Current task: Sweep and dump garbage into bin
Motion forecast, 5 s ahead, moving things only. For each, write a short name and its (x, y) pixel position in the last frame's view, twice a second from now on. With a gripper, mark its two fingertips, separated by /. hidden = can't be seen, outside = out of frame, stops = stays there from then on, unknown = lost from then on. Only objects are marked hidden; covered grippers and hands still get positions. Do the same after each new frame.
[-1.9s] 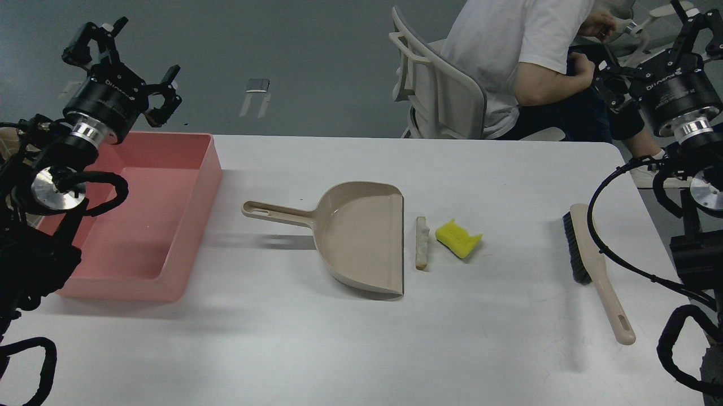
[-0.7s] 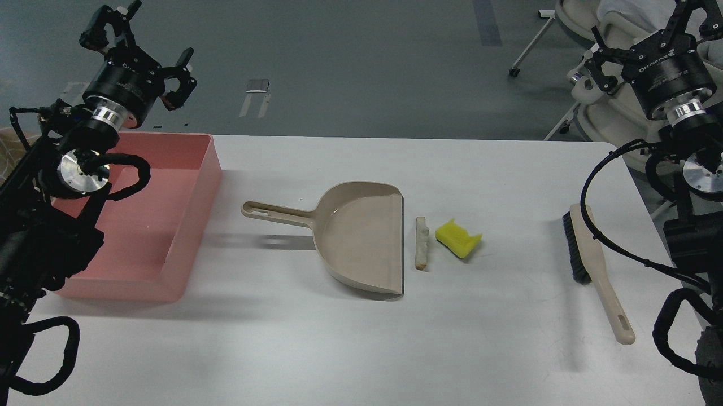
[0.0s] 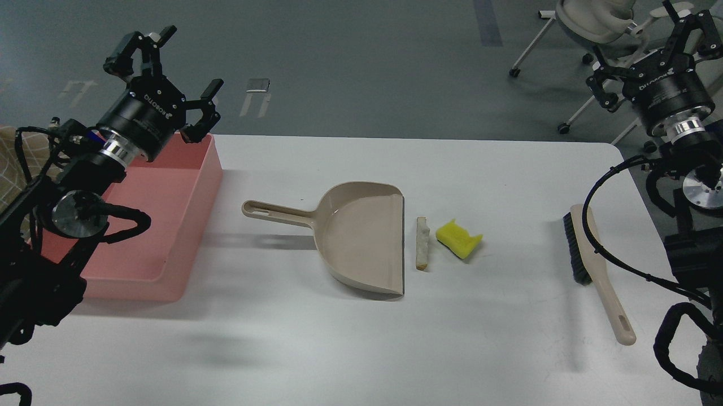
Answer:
beige dustpan: (350, 233) (350, 233) (350, 233) (350, 233) (350, 233) (350, 233) (351, 231) (359, 220) (364, 200) (370, 211) (363, 211)
robot's left gripper: (173, 31)/(217, 80) (197, 105)/(231, 156) (270, 179)/(275, 218) (294, 210)/(294, 238) (289, 204)/(288, 231) (285, 198)/(285, 222) (287, 197)/(287, 211) (290, 201)/(290, 208) (293, 178)/(293, 180) (304, 181)/(304, 182) (298, 184)/(298, 185)
robot's right gripper: (668, 3)/(602, 43) (668, 16)/(604, 55) (672, 23)/(607, 61) (687, 41)/(623, 78) (685, 37)/(620, 75) (685, 42)/(621, 79) (685, 43)/(621, 80) (685, 43)/(621, 81) (693, 41)/(628, 79) outside outside

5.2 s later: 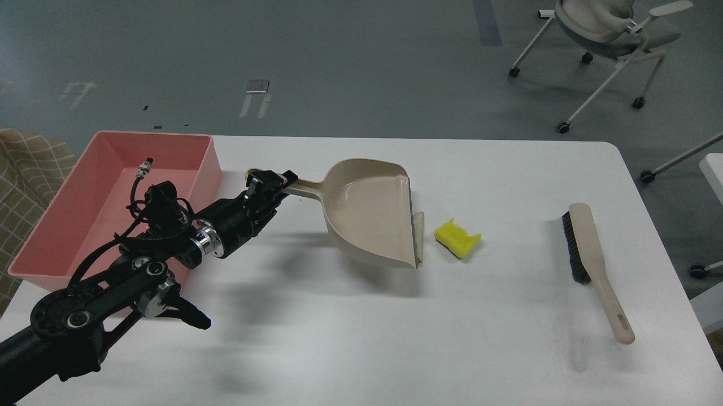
beige dustpan: (358, 209) (357, 217) (364, 232) (372, 236) (378, 237) stops
beige hand brush with black bristles: (593, 264) (593, 264) (593, 264) (593, 264) (593, 264) (593, 264) (593, 264) (593, 264) (589, 265) (585, 266) (543, 260)
yellow sponge piece: (458, 239) (458, 239) (458, 239) (459, 239) (466, 241) (473, 242) stops
piece of white bread: (419, 239) (423, 239) (424, 239) (430, 240) (437, 242) (443, 240) stops
robot's left gripper: (291, 179)/(291, 181) (286, 194)/(286, 195) (292, 208)/(292, 209) (306, 213)/(306, 214) (315, 212)/(314, 213) (317, 212)/(316, 213) (316, 212)/(316, 213) (314, 210)/(313, 212) (310, 209)/(310, 210) (309, 212)/(308, 214) (310, 215)/(310, 216)
robot's right gripper: outside outside (716, 155)/outside (675, 164)/(690, 205) (623, 214)/(657, 241) (581, 253)/(622, 268) (587, 285)/(620, 296) (585, 288)/(611, 296) (586, 297)/(597, 300) (591, 300)/(591, 300) (552, 293)/(552, 293)

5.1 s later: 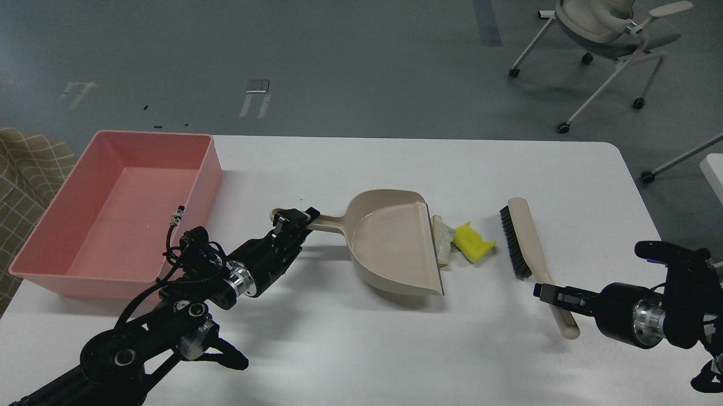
beige dustpan: (381, 239) (384, 243) (386, 244) (388, 245) (389, 246) (389, 246) (387, 249) (386, 246) (381, 232) (374, 213) (364, 197)
beige hand brush with black bristles: (533, 258) (469, 257) (422, 240) (450, 248) (504, 266) (477, 261) (441, 231) (479, 206) (562, 227) (617, 268) (601, 274)
yellow sponge piece: (473, 242) (449, 240) (397, 233) (386, 230) (393, 231) (394, 231) (386, 232) (377, 229) (372, 215) (366, 195) (356, 180)
piece of white bread: (443, 240) (438, 242) (439, 242) (449, 242) (462, 243) (450, 240) (420, 239) (402, 236) (396, 221) (390, 201) (381, 186)
robot's left gripper: (315, 217)/(315, 218) (319, 222)/(318, 224) (322, 225)/(322, 226) (322, 224)/(321, 225) (324, 225)/(324, 226) (324, 226)/(323, 227) (323, 229)/(323, 231) (320, 227)/(320, 229) (322, 209)/(322, 211) (310, 184)/(310, 186) (292, 169)/(292, 170)
robot's right gripper: (538, 293)/(538, 293) (479, 294)/(479, 294) (421, 285)/(421, 285) (459, 244)/(459, 244) (518, 297)/(518, 297) (471, 296)/(471, 296) (435, 270)/(435, 270) (451, 231)/(451, 231) (572, 256)/(572, 256) (615, 304)/(615, 304) (604, 303)/(604, 303)

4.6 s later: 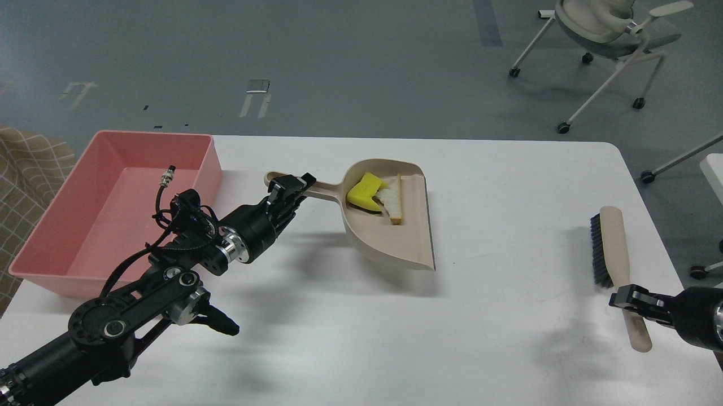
beige dustpan: (374, 211) (362, 196) (351, 180) (339, 163) (310, 129) (246, 98) (143, 115) (69, 152) (53, 171) stops
beige hand brush with black bristles: (617, 268) (599, 274) (582, 280) (569, 284) stops
yellow sponge piece: (366, 193) (355, 179) (345, 165) (333, 148) (303, 117) (238, 92) (136, 113) (61, 149) (47, 162) (89, 167) (165, 231)
piece of white bread: (391, 198) (380, 184) (369, 170) (358, 153) (329, 119) (266, 88) (168, 104) (96, 140) (84, 157) (114, 163) (178, 185)
robot's left gripper: (311, 182)/(310, 183) (292, 167)/(291, 169) (283, 149)/(283, 151) (275, 140)/(274, 142) (236, 111)/(236, 114) (172, 94)/(173, 96) (45, 118)/(46, 121) outside outside outside outside
robot's right gripper: (615, 304)/(615, 304) (604, 302)/(604, 302) (593, 297)/(613, 306) (599, 262)/(621, 273) (613, 92)/(616, 130) (680, 51)/(638, 99) (681, 66)/(638, 112) (672, 89)/(630, 132) (670, 90)/(626, 132) (672, 115)/(625, 155) (705, 102)/(647, 142)

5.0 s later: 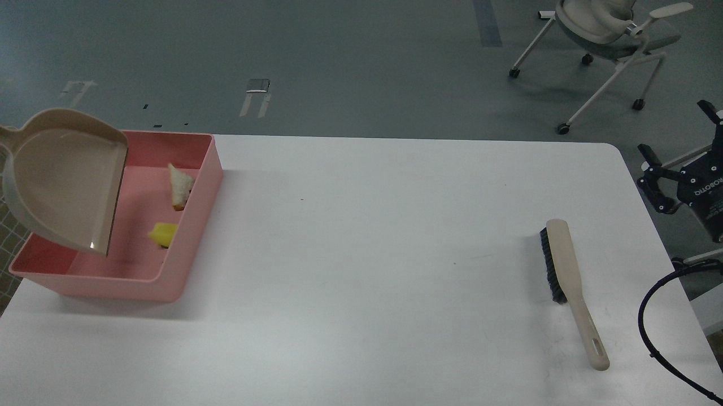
beige dustpan: (52, 176) (123, 127) (200, 99) (298, 149) (354, 201) (355, 222) (349, 224) stops
yellow sponge piece: (164, 235) (163, 249) (163, 259) (163, 259) (163, 259) (163, 259) (163, 259) hidden hidden (163, 259) (163, 259)
robot's left gripper: outside outside (100, 47)/(100, 50) (220, 121)/(220, 123) (295, 186)/(294, 188) (293, 201)/(293, 204) (287, 188)/(284, 208) (274, 188)/(268, 215) (259, 170)/(253, 199) (244, 171)/(235, 199) (228, 132)/(224, 165)
robot's right gripper: (705, 102)/(648, 142) outside/(677, 109) outside/(657, 22) outside/(637, 19) outside/(635, 35) outside/(631, 44) outside/(630, 49) outside/(629, 56) (703, 6)/(628, 61) (702, 15)/(628, 69) (704, 13)/(629, 68)

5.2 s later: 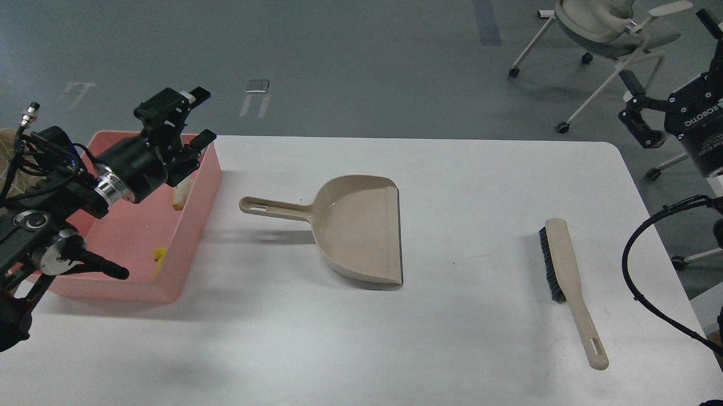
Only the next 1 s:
robot's left gripper: (205, 94)/(212, 134) (98, 3)/(144, 54) (135, 23)/(186, 63)
robot's right gripper: (703, 12)/(629, 67) outside/(608, 24) outside/(562, 36)

